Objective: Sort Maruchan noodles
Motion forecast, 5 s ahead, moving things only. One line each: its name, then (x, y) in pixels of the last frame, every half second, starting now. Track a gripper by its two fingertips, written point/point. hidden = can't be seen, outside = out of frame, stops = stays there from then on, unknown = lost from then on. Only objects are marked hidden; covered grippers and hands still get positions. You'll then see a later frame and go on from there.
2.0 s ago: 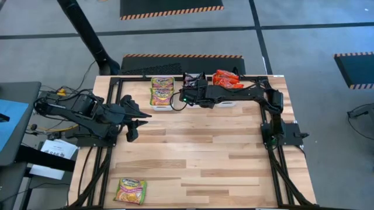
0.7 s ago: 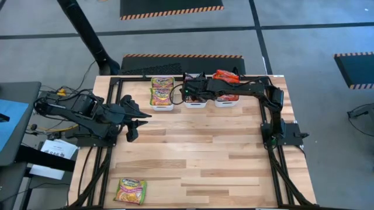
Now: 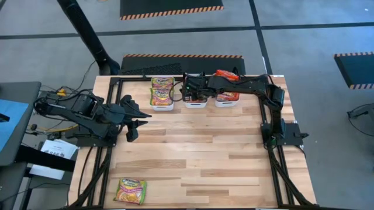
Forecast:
robot's left gripper: (147, 117)/(148, 121) (147, 117)/(148, 121) (147, 117)/(148, 121) (147, 117)/(148, 121) (147, 117)/(148, 121) (147, 117)/(148, 121) (145, 119)/(145, 123) (139, 127)/(140, 130) (127, 133)/(130, 136) (122, 151)/(126, 155) (130, 164)/(133, 169)
robot's right gripper: (193, 96)/(197, 96) (193, 95)/(196, 94) (192, 98)/(196, 97) (193, 100)/(197, 100) (193, 99)/(197, 99) (192, 97)/(196, 96) (191, 110)/(194, 108) (193, 129)/(195, 125) (196, 132)/(197, 128) (202, 133)/(202, 128) (204, 133)/(204, 129)

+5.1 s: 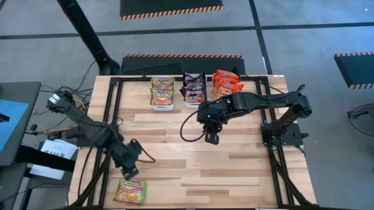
green Maruchan noodle packet: (130, 191) (130, 191) (130, 191) (130, 191) (130, 191) (130, 192) (136, 187) (145, 177) (154, 167) (157, 159) (161, 150)
robot's left gripper: (130, 167)/(132, 172) (129, 177)/(131, 183) (130, 181)/(131, 187) (130, 184)/(130, 191) (131, 186)/(131, 193) (131, 187)/(132, 193) (135, 189)/(135, 189) (145, 179)/(145, 179) (155, 168)/(155, 168) (161, 157)/(161, 157) (165, 148)/(165, 148)

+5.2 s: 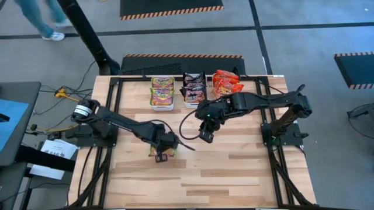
green Maruchan noodle packet: (162, 147) (163, 147) (163, 147) (163, 147) (163, 147) (163, 147) (163, 147) (163, 149) (164, 152) (165, 146) (167, 137)
robot's left gripper: (165, 146)/(165, 146) (165, 143)/(166, 146) (165, 138)/(167, 143) (166, 133)/(168, 136) (163, 131)/(166, 134) (165, 137)/(166, 141) (163, 137)/(165, 142) (162, 140)/(164, 145) (164, 147)/(164, 147) (166, 142)/(166, 142) (167, 133)/(167, 133)
robot's right gripper: (199, 131)/(200, 127) (199, 131)/(200, 127) (199, 131)/(200, 127) (199, 131)/(200, 127) (199, 131)/(200, 127) (198, 126)/(199, 122) (198, 126)/(199, 122) (198, 125)/(199, 121) (197, 124)/(198, 120) (197, 122)/(198, 119) (198, 119)/(199, 116)

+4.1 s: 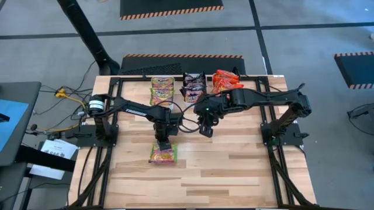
green Maruchan noodle packet: (164, 153) (165, 144) (167, 136) (168, 123) (162, 99) (162, 76) (162, 83) (162, 90) (162, 93) stops
robot's left gripper: (164, 147)/(164, 147) (167, 140)/(167, 140) (167, 131)/(167, 131) (166, 120)/(166, 120) (159, 98)/(159, 98) (155, 70)/(155, 70) (155, 75)/(155, 75) (159, 89)/(159, 89) (159, 92)/(159, 92) (158, 90)/(160, 93) (160, 82)/(162, 86)
robot's right gripper: (197, 124)/(198, 120) (198, 121)/(199, 118) (198, 118)/(199, 116) (200, 115)/(201, 112) (200, 113)/(201, 111) (200, 111)/(201, 109) stops

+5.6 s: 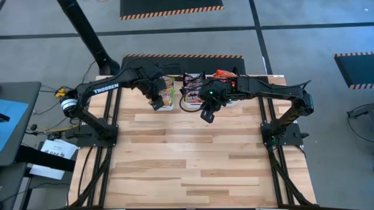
robot's left gripper: (161, 99)/(162, 102) (161, 102)/(163, 105) (161, 103)/(163, 107) (163, 102)/(165, 105) (165, 95)/(166, 99) (152, 92)/(153, 96) (137, 98)/(138, 103) (138, 106)/(138, 110) (145, 110)/(145, 114) (145, 107)/(146, 110) (144, 104)/(145, 108)
robot's right gripper: (200, 109)/(201, 107) (200, 108)/(201, 106) (200, 108)/(201, 106) (200, 109)/(201, 106) (198, 106)/(199, 103) (206, 100)/(207, 97) (213, 104)/(213, 101) (215, 114)/(215, 112) (216, 118)/(217, 116) (221, 120)/(221, 118) (227, 123)/(227, 122)

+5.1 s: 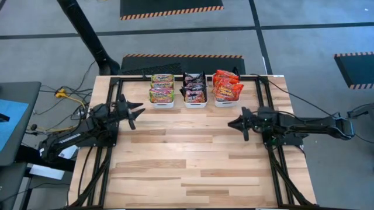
robot's left gripper: (144, 104)/(145, 108) (144, 104)/(145, 109) (144, 106)/(146, 110) (147, 118)/(147, 123) (147, 123)/(147, 128) stops
robot's right gripper: (228, 125)/(227, 123) (228, 127)/(229, 125) (229, 127)/(229, 125) (235, 131)/(234, 128) stops

